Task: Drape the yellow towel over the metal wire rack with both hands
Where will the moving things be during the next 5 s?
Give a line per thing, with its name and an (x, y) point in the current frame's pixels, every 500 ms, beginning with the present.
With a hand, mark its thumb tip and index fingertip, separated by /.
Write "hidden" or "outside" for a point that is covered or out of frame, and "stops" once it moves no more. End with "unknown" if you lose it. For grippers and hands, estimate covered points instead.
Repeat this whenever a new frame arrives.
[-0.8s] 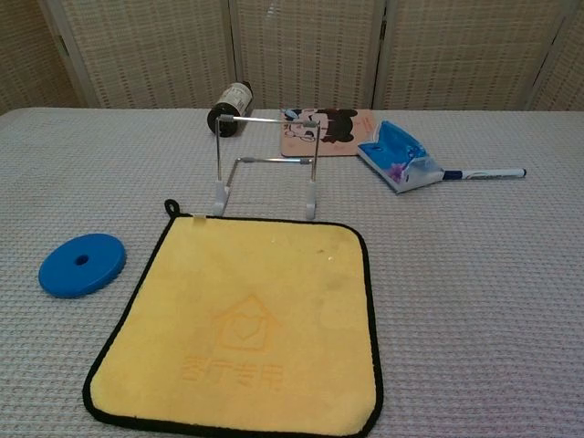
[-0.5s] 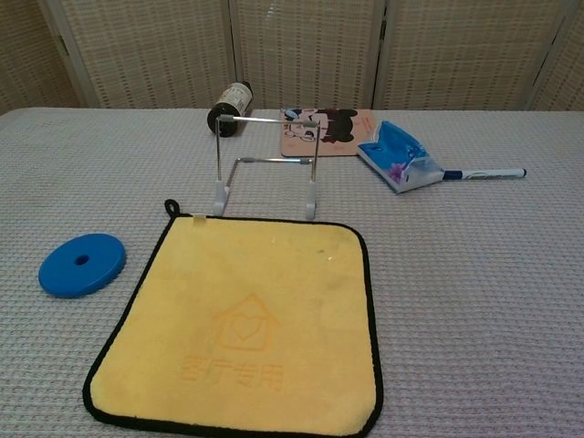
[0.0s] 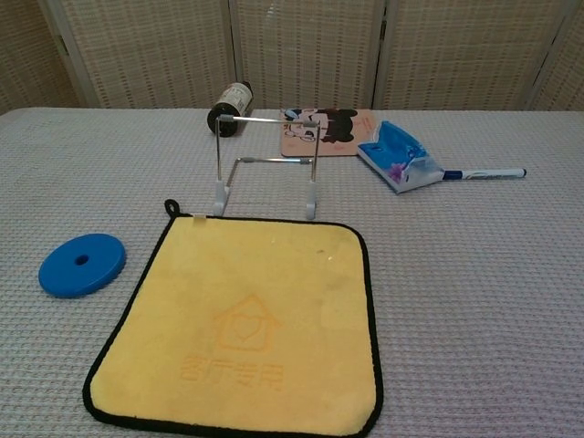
left robot hand: outside outside (19, 395)/(72, 338) (59, 408)/(109, 355) (81, 410)/(128, 362) (100, 402)/(134, 363) (111, 390)/(132, 363) (115, 381)/(127, 361) (108, 381)/(121, 360) (106, 378)/(119, 357) (106, 372)/(118, 351)
right robot hand: outside outside (582, 276)/(540, 208) (582, 278)/(544, 207) (582, 278)/(555, 205) (582, 278)/(571, 200) (557, 314)/(516, 233) (499, 375)/(418, 303) (402, 430)/(343, 392) (372, 428)/(325, 400) (346, 411)/(328, 394)

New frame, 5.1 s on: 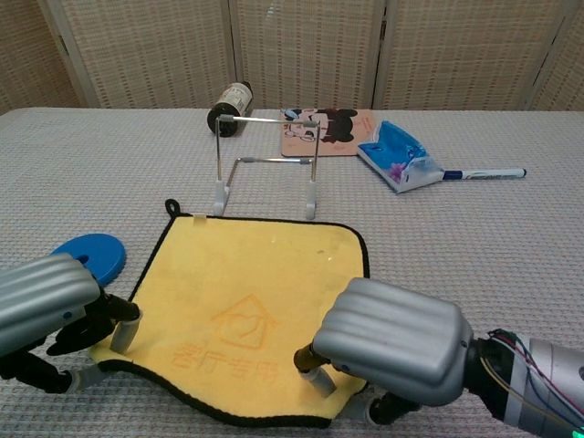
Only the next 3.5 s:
yellow towel with dark backing: (245, 318) (250, 302) (258, 251) (261, 182) (265, 140) (262, 130) (265, 139) (266, 160)
left robot hand: (106, 370)/(118, 349) (126, 345)/(130, 323) (147, 223)/(148, 199) (173, 100)/(170, 73) (195, 43)/(189, 17) (198, 36)/(193, 11) (200, 47)/(199, 14) (203, 64)/(212, 1)
right robot hand: (341, 407)/(329, 392) (367, 357)/(355, 337) (361, 246)/(356, 225) (344, 124)/(341, 102) (334, 73)/(333, 52) (325, 63)/(324, 45) (325, 75)/(317, 45) (335, 89)/(299, 7)

